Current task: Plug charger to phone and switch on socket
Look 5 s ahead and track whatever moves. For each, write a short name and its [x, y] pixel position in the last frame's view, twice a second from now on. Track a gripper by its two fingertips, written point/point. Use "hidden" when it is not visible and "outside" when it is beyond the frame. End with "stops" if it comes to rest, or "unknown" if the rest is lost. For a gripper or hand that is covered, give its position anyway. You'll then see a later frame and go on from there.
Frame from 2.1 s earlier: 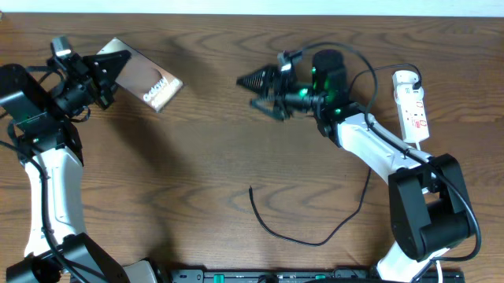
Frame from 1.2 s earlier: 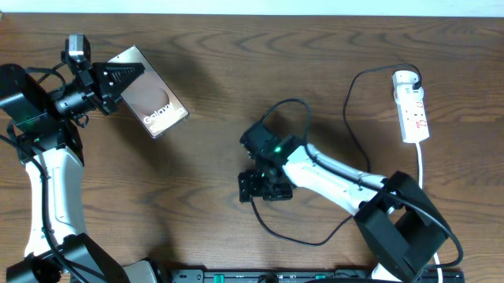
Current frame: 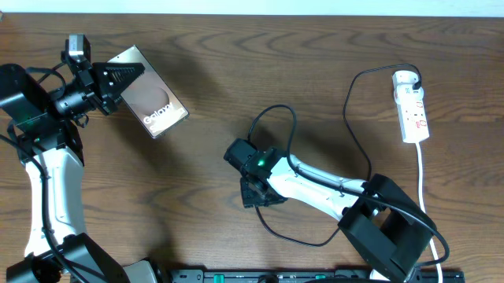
Galaxy smartphone: [148, 91] [148, 91] [148, 91] [148, 91] [156, 92] [171, 93] [186, 93] [186, 91] stops
black charging cable: [370, 168] [370, 168] [371, 168] [368, 164] [362, 158] [353, 157] [344, 158] [342, 156] stops
robot's left gripper: [143, 69]/[142, 68] [143, 69]/[142, 68] [143, 69]/[142, 68] [143, 69]/[142, 68] [146, 69]/[146, 68] [178, 72]/[178, 72] [186, 70]/[186, 70] [185, 68]/[185, 67] stops
robot's right gripper: [250, 200]/[268, 198] [253, 197]/[265, 196] [259, 196]/[259, 196] [262, 173]/[262, 173] [250, 159]/[250, 159] [236, 163]/[236, 163] [224, 162]/[224, 162] [218, 152]/[218, 152] [216, 148]/[216, 148] stops

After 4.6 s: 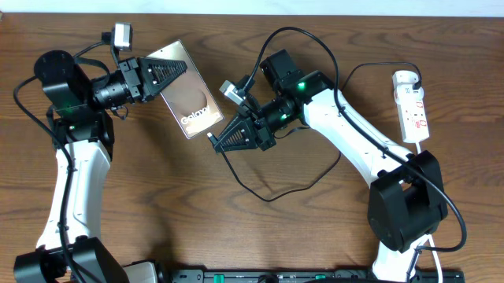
Galaxy smartphone: [185, 89] [184, 89] [184, 89] [184, 88] [183, 88] [184, 86] [189, 81] [192, 88] [140, 94] [147, 140] [151, 147]
black charging cable: [340, 155] [340, 155] [339, 155] [339, 155] [339, 155] [338, 154] [335, 149] [334, 149] [318, 148] [327, 158] [330, 160]
robot's left gripper: [184, 66]/[184, 66] [184, 66]/[184, 66] [184, 66]/[184, 65] [184, 66]/[184, 65] [184, 65]/[184, 65] [187, 63]/[187, 63] [193, 56]/[193, 56] [194, 64]/[194, 64] [134, 81]/[134, 80] [139, 135]/[140, 134] [143, 133]/[144, 132]
robot's right gripper: [216, 148]/[216, 148] [215, 146]/[215, 146] [214, 145]/[214, 145] [214, 144]/[214, 144] [213, 142]/[213, 142] [211, 138]/[211, 138] [213, 133]/[213, 133] [217, 137]/[211, 124] [224, 121]/[227, 112] [223, 119]/[236, 111] [225, 121]/[238, 113]

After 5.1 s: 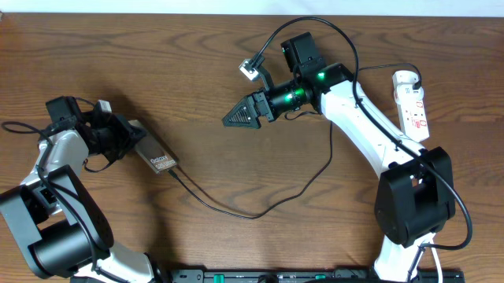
Galaxy smartphone: [151, 147] [153, 149] [157, 160] [159, 162] [162, 162] stops
robot's left gripper: [144, 132]/[144, 132] [146, 136]/[146, 135] [149, 146]/[149, 145] [150, 150]/[151, 148] [149, 156]/[156, 145] [144, 168]/[158, 148] [136, 175]/[152, 153] [129, 128]/[151, 114] [162, 129]/[189, 122] [182, 124]/[212, 122] [182, 126]/[212, 124]
robot's right gripper: [225, 121]/[239, 113] [225, 121]/[240, 113] [226, 122]/[240, 114] [226, 122]/[240, 114] [226, 123]/[240, 114] [226, 123]/[241, 114] [231, 124]/[247, 116] [288, 100]/[315, 102] [402, 33]/[447, 44] [437, 51]/[473, 63] [412, 73]/[438, 83]

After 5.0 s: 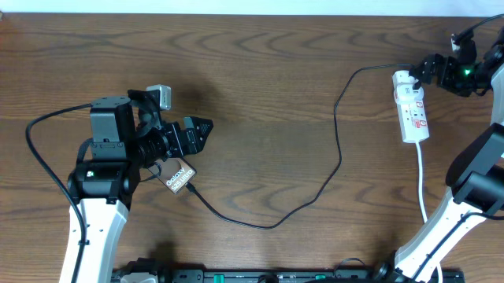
robot's right gripper: [412, 73]/[438, 83] [409, 80]/[435, 91] [395, 88]/[421, 99] [391, 91]/[418, 101] [389, 92]/[417, 102] [388, 91]/[416, 101] [389, 91]/[416, 102] [392, 91]/[419, 104] [394, 90]/[421, 103] [392, 91]/[420, 104] [389, 90]/[418, 102]

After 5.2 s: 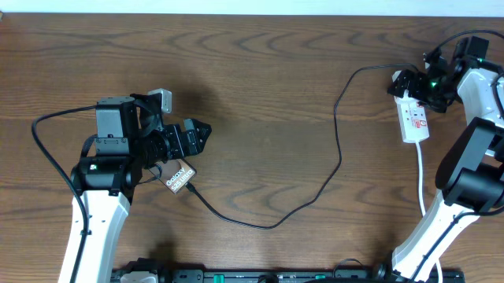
robot's left gripper: [180, 133]/[210, 128] [180, 133]/[210, 128] [180, 133]/[210, 129] [180, 133]/[210, 129] [179, 141]/[210, 135] [160, 117]/[198, 120] [136, 146]/[177, 150] [135, 161]/[174, 160] stops
robot's right gripper: [389, 91]/[418, 102] [388, 91]/[416, 103] [406, 88]/[435, 109] [434, 64]/[465, 92] [434, 64]/[465, 92] [434, 64]/[465, 92] [434, 64]/[465, 92] [434, 64]/[465, 92] [434, 64]/[465, 92] [434, 64]/[465, 92] [437, 61]/[468, 89]

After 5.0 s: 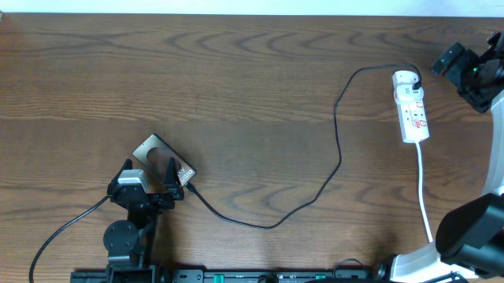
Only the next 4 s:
robot's right gripper: [437, 61]/[468, 89] [387, 67]/[424, 83] [382, 136]/[420, 146] [374, 157]/[414, 164] [371, 159]/[415, 162] stops

